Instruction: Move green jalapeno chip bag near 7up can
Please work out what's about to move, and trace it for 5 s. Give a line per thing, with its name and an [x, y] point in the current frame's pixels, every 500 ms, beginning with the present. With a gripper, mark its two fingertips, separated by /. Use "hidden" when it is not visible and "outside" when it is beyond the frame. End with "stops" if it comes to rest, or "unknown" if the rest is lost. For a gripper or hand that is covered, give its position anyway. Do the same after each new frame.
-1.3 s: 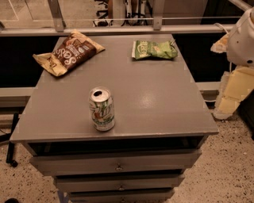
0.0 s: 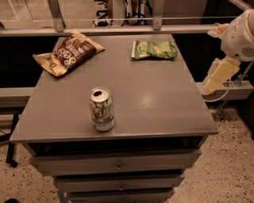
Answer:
green jalapeno chip bag: [154, 50] [154, 50] [154, 50] [154, 50] [155, 49] [155, 48] [156, 48] [156, 47] [151, 52] [143, 61] [134, 74]
robot gripper: [203, 92]/[209, 33] [188, 72]/[203, 22] [171, 58]/[194, 18] [163, 57]/[187, 26] [162, 56]/[180, 34] [164, 54]/[174, 41] [166, 52]/[168, 48] [166, 49]/[168, 45] [162, 46]/[164, 43] [155, 49]/[157, 45] [146, 59]/[148, 56]

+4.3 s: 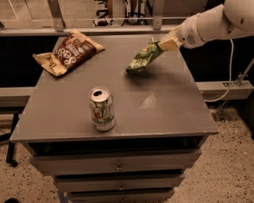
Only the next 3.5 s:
green jalapeno chip bag: [146, 57] [137, 70] [133, 79] [134, 84] [136, 88] [138, 92] [140, 96] [141, 98]
robot gripper: [158, 45]/[160, 42] [149, 56]/[151, 52] [147, 65]/[148, 61] [148, 73]/[149, 69] [152, 79]/[154, 75] [163, 80]/[167, 60] [174, 82]/[181, 46] [181, 83]/[190, 36]

